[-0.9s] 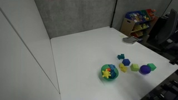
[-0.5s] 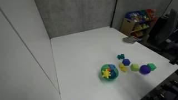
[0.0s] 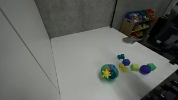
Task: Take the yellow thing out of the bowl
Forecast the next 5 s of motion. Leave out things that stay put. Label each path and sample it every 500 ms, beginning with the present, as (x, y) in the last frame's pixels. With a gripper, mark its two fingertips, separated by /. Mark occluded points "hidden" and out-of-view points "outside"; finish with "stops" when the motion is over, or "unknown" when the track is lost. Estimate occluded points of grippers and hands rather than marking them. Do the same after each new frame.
yellow spiky toy: (106, 74) (106, 74) (106, 74) (106, 74) (106, 74) (106, 74) (105, 74) (105, 69) (111, 55) (97, 58) (89, 59)
gripper: (157, 45)/(153, 47) (141, 49)/(136, 51) (124, 56)/(117, 57) (114, 65)/(107, 67) (111, 70)/(104, 72) (109, 73)/(102, 75) (107, 73)/(104, 74) (107, 69)/(106, 69) (114, 55)/(113, 55) (124, 46)/(118, 44) (134, 41)/(127, 40)

